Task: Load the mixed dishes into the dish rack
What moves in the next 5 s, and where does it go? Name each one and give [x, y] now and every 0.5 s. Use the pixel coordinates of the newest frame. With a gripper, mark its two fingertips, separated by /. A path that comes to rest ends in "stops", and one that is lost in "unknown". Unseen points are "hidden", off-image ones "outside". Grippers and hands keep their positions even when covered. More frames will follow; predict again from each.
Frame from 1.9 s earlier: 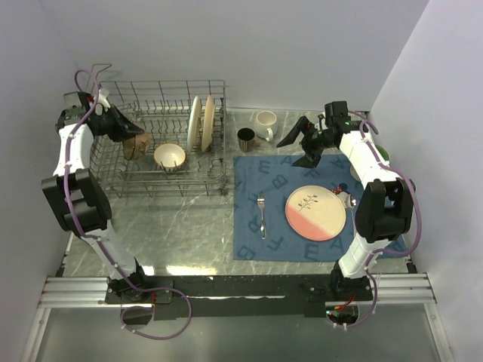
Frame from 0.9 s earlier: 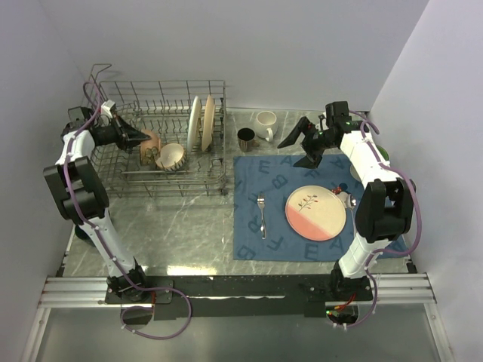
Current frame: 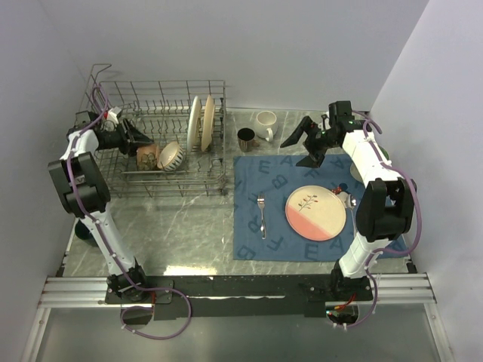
robot's left gripper: [151, 148]/[154, 141] [144, 147]/[152, 133] [131, 121]/[148, 111] [165, 132]/[177, 127] [168, 148]/[179, 143] [175, 154]/[183, 151] [184, 154]/[184, 154] [185, 153]/[185, 153] [183, 146]/[183, 146] [180, 144]/[180, 144] [182, 141]/[182, 141]

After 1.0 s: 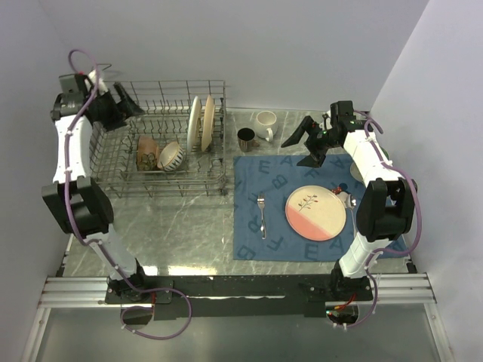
robot's left gripper: [127, 123]/[145, 112] [165, 131]/[177, 126] [168, 146]/[179, 142] [174, 154]/[183, 150] [184, 154]/[184, 154] [185, 153]/[185, 153] [184, 146]/[184, 146] [180, 145]/[180, 144] [182, 141]/[182, 141] [180, 146]/[180, 146] [178, 151]/[180, 147]

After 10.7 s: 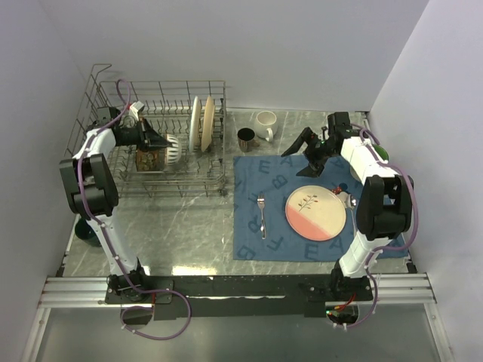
robot's left gripper: [171, 144]/[171, 144] [175, 146]/[175, 146] [174, 146]/[174, 146] [169, 147]/[170, 146] [167, 147]/[169, 142] [158, 146]/[165, 138] [151, 143]/[160, 136] [172, 140]/[182, 136] [174, 145]/[184, 141] [176, 154]/[186, 150] [186, 156]/[186, 156]

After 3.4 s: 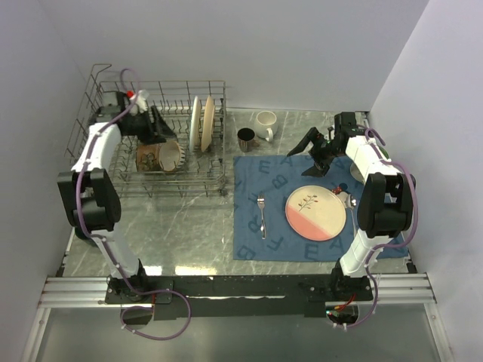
white bowl with dark stripes: [171, 155] [171, 156] [171, 156] [171, 156] [171, 153] [173, 147] [177, 132] [174, 119] [165, 108] [162, 108] [161, 105]
robot's left gripper: [166, 140]/[176, 135] [171, 143]/[181, 139] [175, 153]/[185, 149] [186, 157]/[186, 157] [186, 152]/[186, 152] [184, 140]/[184, 139] [187, 134]/[187, 134] [176, 98]/[176, 97] [170, 105]/[170, 105] stops
robot's right gripper: [289, 155]/[302, 173] [289, 156]/[302, 174] [289, 155]/[302, 173] [288, 158]/[301, 176] [288, 158]/[301, 176] [288, 157]/[302, 175] [288, 157]/[302, 175] [290, 143]/[305, 159] [292, 138]/[308, 152] stops

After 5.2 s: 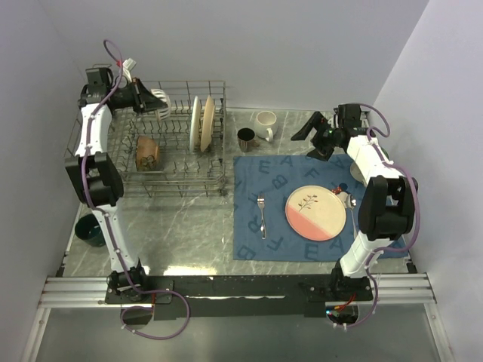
white bowl with dark stripes: [161, 104] [170, 128] [173, 141] [174, 149] [176, 153] [174, 155] stops
robot's left gripper: [167, 105]/[168, 105] [176, 130]/[176, 130] [178, 143]/[178, 142] [179, 152]/[179, 152] [180, 155]/[180, 155] [180, 155]/[181, 154] [173, 152]/[180, 148] [168, 148]/[175, 144] [171, 153]/[182, 149] [178, 154]/[188, 153] [182, 155]/[182, 155]

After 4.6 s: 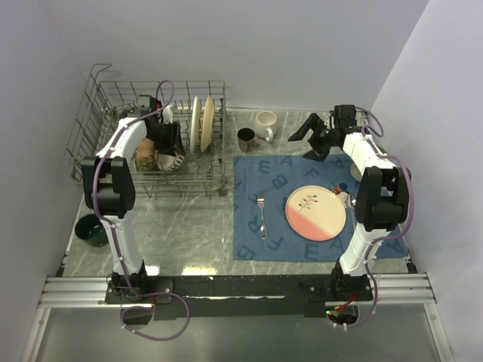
white bowl with dark stripes: [171, 157] [171, 153] [171, 150] [169, 135] [160, 121] [157, 127] [160, 139] [166, 147] [171, 155] [170, 157] [169, 162]
robot's left gripper: [176, 155]/[185, 154] [182, 155]/[182, 155] [181, 146]/[181, 146] [179, 133]/[179, 133] [167, 119]/[167, 119] [155, 118]/[155, 118] [161, 138]/[161, 138] [163, 146]/[163, 146] [173, 153]/[173, 153] [172, 156]/[172, 156] [171, 161]/[171, 161]
robot's right gripper: [289, 140]/[303, 155] [289, 139]/[303, 155] [289, 141]/[302, 156] [289, 142]/[302, 158] [290, 139]/[304, 155] [293, 114]/[307, 130] [294, 115]/[307, 130] [294, 119]/[308, 134] [295, 129]/[309, 143] stops

